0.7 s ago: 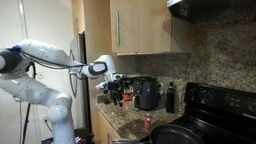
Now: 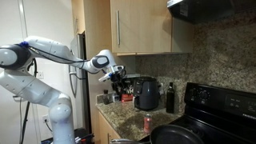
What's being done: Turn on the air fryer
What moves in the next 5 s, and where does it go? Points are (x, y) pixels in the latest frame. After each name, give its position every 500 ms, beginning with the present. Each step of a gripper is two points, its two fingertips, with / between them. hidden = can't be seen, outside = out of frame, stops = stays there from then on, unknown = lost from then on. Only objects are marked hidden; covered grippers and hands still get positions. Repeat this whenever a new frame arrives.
gripper: (126, 93)/(119, 95) (127, 78)/(120, 82) (129, 81)/(122, 83) (128, 82)/(120, 83) (126, 85)/(119, 84) (125, 87)/(117, 85) (126, 93)/(119, 90) (129, 94)/(123, 90) (130, 92)/(124, 89) (130, 92)/(125, 89) (132, 91)/(126, 88)

